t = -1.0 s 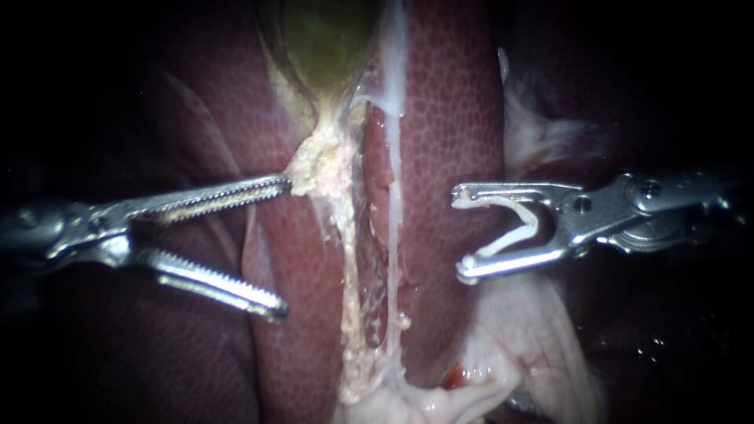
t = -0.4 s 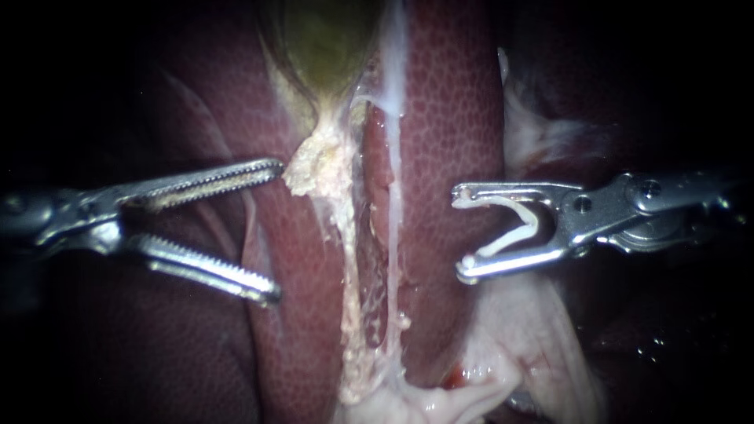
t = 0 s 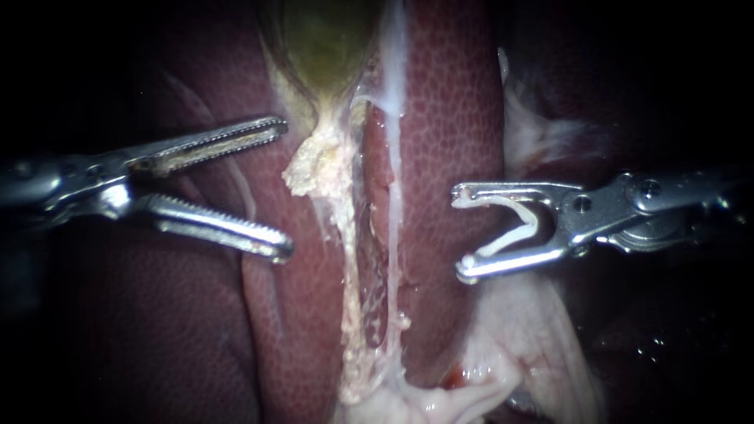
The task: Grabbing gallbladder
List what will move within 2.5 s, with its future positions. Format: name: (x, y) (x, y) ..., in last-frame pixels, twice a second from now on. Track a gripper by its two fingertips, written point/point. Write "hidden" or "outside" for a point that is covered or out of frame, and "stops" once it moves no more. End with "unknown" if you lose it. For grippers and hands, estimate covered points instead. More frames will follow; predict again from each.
green gallbladder with pale neck: (326, 80) (329, 78) (329, 78) (323, 74) (303, 62) (302, 62)
left gripper: (285, 126)/(290, 250) (313, 119)/(331, 205) (323, 154)/(323, 166) (305, 147)/(305, 159) (247, 111)/(247, 122) (242, 111)/(242, 122)

